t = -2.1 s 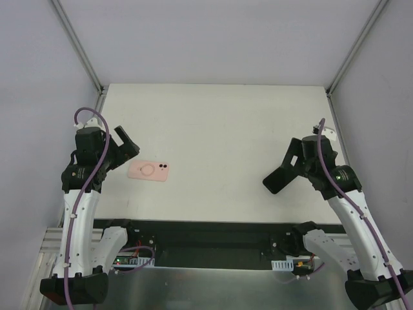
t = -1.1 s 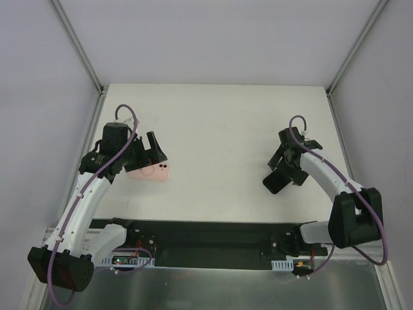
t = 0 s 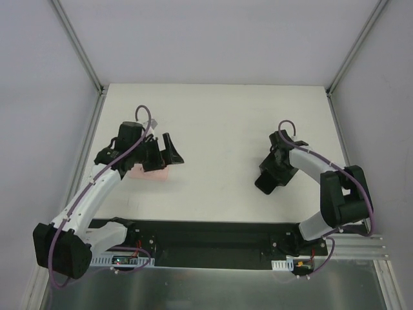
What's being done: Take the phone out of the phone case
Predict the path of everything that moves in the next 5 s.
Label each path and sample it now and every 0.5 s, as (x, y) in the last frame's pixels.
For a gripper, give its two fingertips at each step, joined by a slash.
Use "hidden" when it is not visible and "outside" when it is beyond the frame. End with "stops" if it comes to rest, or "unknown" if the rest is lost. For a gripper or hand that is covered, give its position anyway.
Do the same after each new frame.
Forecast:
black phone case: (271, 177) (243, 179) (229, 177) (228, 176) (228, 176) (229, 178) (233, 168) (233, 162) (232, 159) (228, 151) (227, 148)
light blue phone: (271, 177) (243, 179) (229, 177) (228, 176) (228, 176) (229, 178) (233, 168) (233, 162) (232, 159) (228, 151) (227, 148)
robot's left gripper: (165, 166)/(184, 161) (203, 180)/(218, 176) (214, 184)/(226, 180) (218, 186)/(223, 184) (219, 185)/(220, 185) (220, 186)/(221, 186) (223, 177)/(223, 177) (223, 171)/(223, 171) (223, 169)/(223, 169) (221, 164)/(221, 164) (221, 162)/(220, 163)
robot's right gripper: (264, 173)/(277, 183) (233, 176)/(248, 185) (220, 174)/(234, 182) (217, 174)/(232, 182) (223, 168)/(244, 175) (251, 160)/(264, 165) (251, 151)/(256, 155) (255, 147)/(258, 151) (253, 142)/(253, 143) (245, 130)/(245, 131) (243, 123)/(243, 123)

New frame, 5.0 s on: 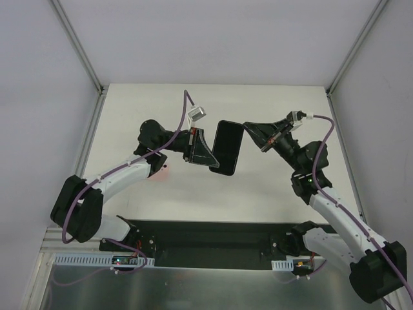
black phone case: (226, 148) (225, 150) (224, 149) (222, 149) (219, 150) (218, 151) (217, 153) (216, 155) (215, 152) (212, 148) (210, 157)
light blue phone: (226, 148) (225, 150) (224, 149) (222, 149) (219, 150) (218, 151) (217, 153) (216, 155) (215, 152) (212, 148) (210, 157)
robot's left gripper: (220, 163)/(220, 163) (217, 164)/(216, 165) (216, 165)/(216, 165) (217, 162)/(216, 163) (224, 151)/(221, 151) (223, 151)/(222, 151) (221, 155)/(220, 155) (220, 156)/(219, 156) (219, 155)/(219, 155) (215, 149)/(214, 149) (212, 162)/(211, 163)
robot's right gripper: (243, 124)/(243, 124) (242, 140)/(249, 143) (231, 147)/(234, 147) (226, 145)/(226, 145) (223, 147)/(223, 147) (222, 146)/(225, 146) (233, 131)/(235, 132) (232, 132)/(233, 133) (232, 135)/(232, 135) (231, 123)/(230, 123) (221, 126)/(221, 126)

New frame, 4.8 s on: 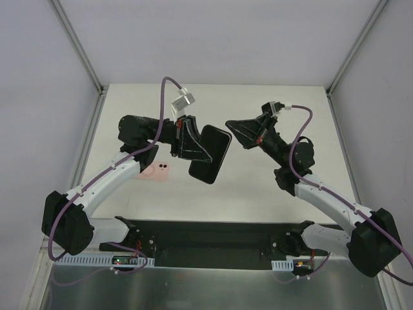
robot's right gripper: (227, 121)/(227, 121) (249, 125)/(253, 128) (232, 143)/(243, 141) (241, 144)/(252, 141) (233, 145)/(245, 140) (237, 142)/(249, 138) (236, 142)/(249, 138) (236, 142)/(248, 138) (234, 141)/(247, 137) (233, 138)/(247, 135) (224, 142)/(238, 138)

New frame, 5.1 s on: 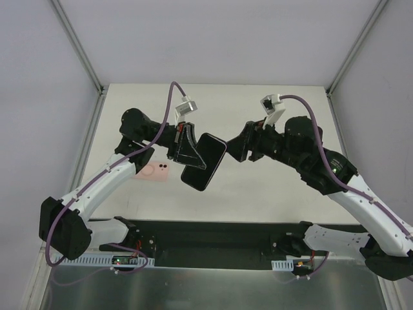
black phone case: (204, 162) (197, 169) (199, 165) (213, 164) (243, 168) (244, 173) (243, 172) (240, 169) (236, 165) (219, 161) (220, 165)
light blue phone: (204, 162) (197, 169) (199, 165) (213, 164) (242, 168) (244, 173) (243, 172) (240, 169) (234, 166) (202, 167) (188, 167)
robot's left gripper: (208, 164)/(207, 165) (203, 171)/(202, 172) (207, 165)/(206, 166) (218, 153)/(212, 156) (204, 142)/(201, 145) (203, 144)/(202, 146) (203, 145)/(201, 148) (202, 148)/(201, 150) (209, 153)/(210, 153) (205, 162)/(212, 155) (194, 163)/(205, 155)
robot's right gripper: (220, 146)/(232, 141) (201, 165)/(206, 159) (201, 161)/(202, 160) (212, 159)/(214, 159) (246, 167)/(248, 167) (244, 173)/(246, 173) (244, 171)/(247, 172) (243, 167)/(245, 167) (233, 162)/(235, 162) (215, 159)/(216, 159) (218, 166)/(220, 166)

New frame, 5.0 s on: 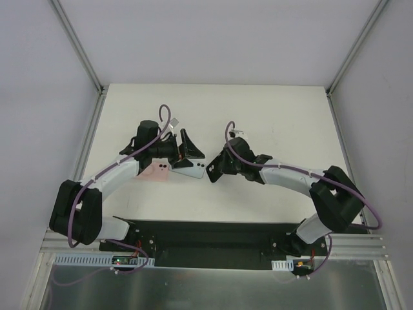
black phone case: (220, 166) (261, 167) stops
phone in pink case: (148, 170) (148, 170) (148, 170) (148, 170) (148, 170) (148, 170) (149, 170) (151, 168) (155, 166) stops
robot's left gripper: (193, 163)/(204, 154) (165, 161)/(178, 150) (139, 183)/(155, 166) (135, 176)/(149, 158) (138, 179)/(151, 162) (140, 180)/(151, 163) (141, 181)/(153, 163) (145, 178)/(160, 163) (150, 172)/(170, 164) (151, 174)/(170, 163) (154, 173)/(168, 164)
robot's right gripper: (219, 167)/(221, 167) (265, 158)/(282, 167) (259, 153)/(280, 159) (248, 161)/(270, 164) (251, 165)/(272, 168) (253, 167)/(275, 170) (253, 167)/(275, 170) (255, 170)/(277, 173) (256, 171)/(278, 174) (257, 173)/(279, 177) (257, 175)/(279, 178)

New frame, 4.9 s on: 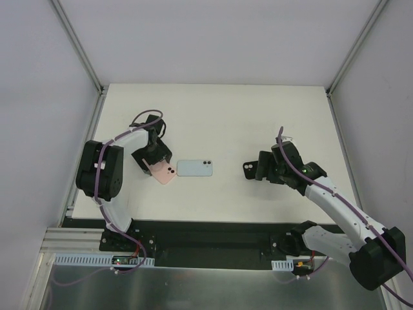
phone in pink case: (157, 166) (162, 161) (170, 154) (172, 156) (174, 154) (189, 129) (188, 122) (183, 124) (183, 130) (184, 137) (188, 146)
robot's left gripper: (153, 174)/(168, 163) (160, 165)/(175, 155) (169, 160)/(184, 151) (170, 160)/(185, 150) (167, 159)/(184, 148) (181, 150)/(186, 136) (186, 137)/(184, 125) (186, 127)/(186, 126) (186, 133)/(186, 132) (187, 143)/(187, 143) (189, 151)/(189, 151)
robot's right gripper: (257, 174)/(279, 178) (244, 170)/(264, 174) (193, 160)/(209, 165) (177, 161)/(186, 166) (184, 164)/(185, 164) (200, 138)/(200, 139) (194, 131)/(193, 132) (189, 134)/(188, 135) (198, 139)/(204, 143) (210, 142)/(224, 142) (197, 135)/(202, 135)

